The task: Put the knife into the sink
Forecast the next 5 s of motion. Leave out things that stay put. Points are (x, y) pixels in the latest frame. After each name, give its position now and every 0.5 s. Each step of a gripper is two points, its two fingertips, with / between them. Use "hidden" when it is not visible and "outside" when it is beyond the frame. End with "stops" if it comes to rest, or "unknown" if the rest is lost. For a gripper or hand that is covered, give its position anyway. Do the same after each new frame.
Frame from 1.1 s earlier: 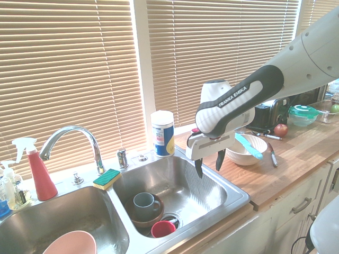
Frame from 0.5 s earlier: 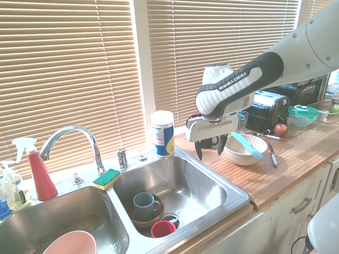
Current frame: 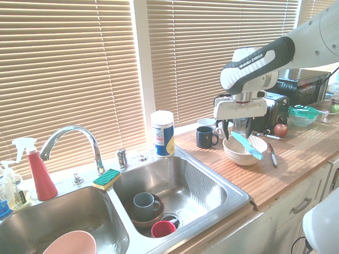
light blue plastic knife: (247, 146) (247, 146) (247, 146) (248, 146) (249, 146) (245, 135) (231, 135) (209, 148) (200, 171) (187, 190) (183, 201)
robot gripper: (228, 140)/(247, 139) (240, 146)/(259, 145) (240, 150)/(257, 148) (244, 150)/(254, 149) (246, 150)/(253, 149) (243, 139)/(249, 137) (230, 140)/(236, 137) (210, 154)/(216, 151) (203, 176)/(208, 171) (190, 195)/(194, 190) (187, 207)/(191, 202)

